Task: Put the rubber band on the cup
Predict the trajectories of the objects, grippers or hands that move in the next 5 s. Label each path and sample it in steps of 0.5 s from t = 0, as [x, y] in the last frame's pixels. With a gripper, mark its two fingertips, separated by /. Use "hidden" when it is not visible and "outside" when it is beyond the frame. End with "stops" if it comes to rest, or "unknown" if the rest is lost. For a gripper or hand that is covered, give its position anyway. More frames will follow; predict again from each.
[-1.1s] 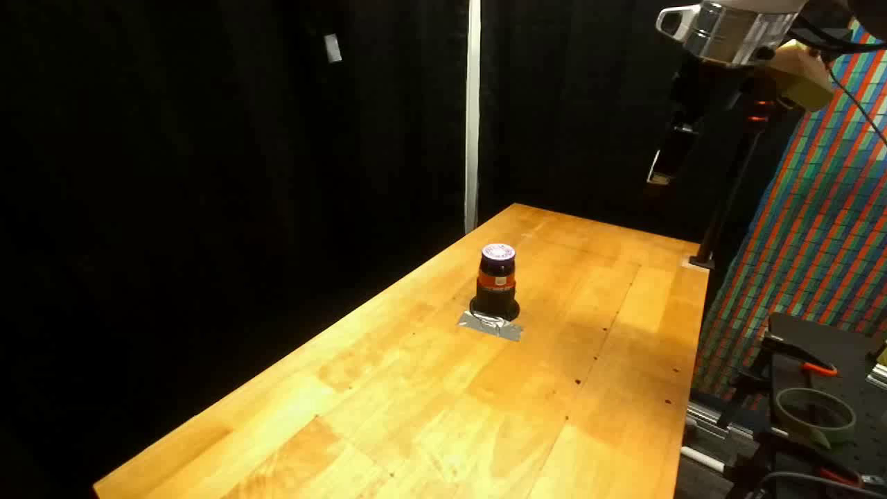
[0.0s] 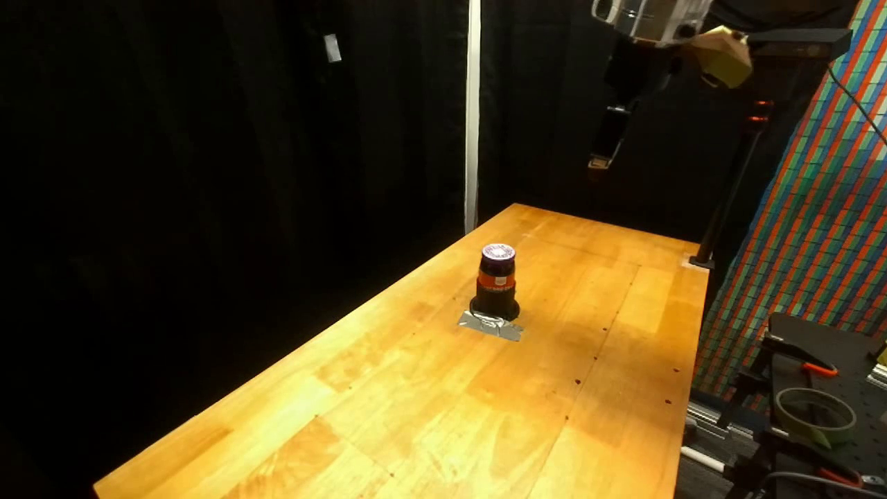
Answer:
thin rubber band: [599, 164] [547, 197] [495, 230] [486, 240] [484, 246] [488, 254] [491, 252] [495, 254] [499, 254] [503, 257] [506, 263]
gripper: [607, 151]/[595, 176] [548, 202]/[530, 223] [506, 224]/[484, 243] [498, 235]/[475, 252] [496, 242]/[473, 260] [500, 249]/[476, 266] [503, 248]/[479, 265] [509, 253]/[484, 268] [514, 252]/[488, 264] [524, 256]/[499, 269] [533, 264]/[510, 280]

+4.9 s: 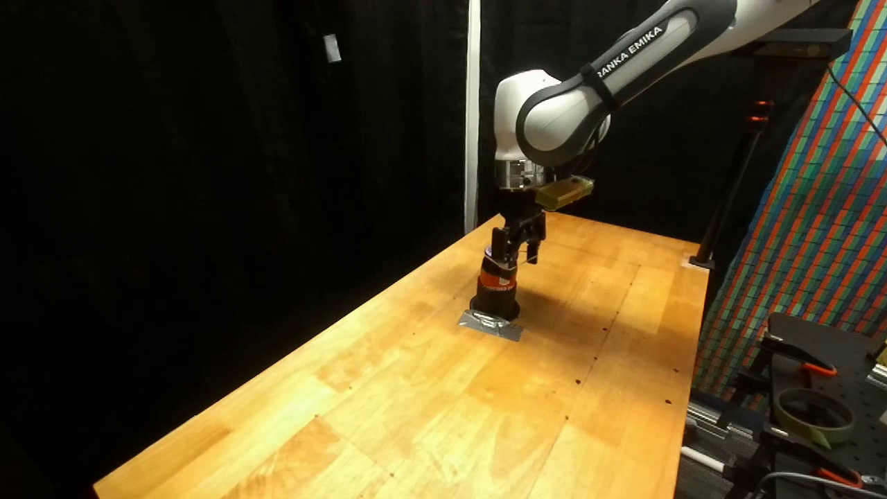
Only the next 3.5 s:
gripper: [532, 263]/[509, 278] [534, 266]/[513, 282] [533, 268]/[525, 274] [531, 266]/[529, 267] [533, 264]/[531, 265] [536, 263]/[534, 263] [538, 254]/[536, 254] [538, 249]/[536, 249]

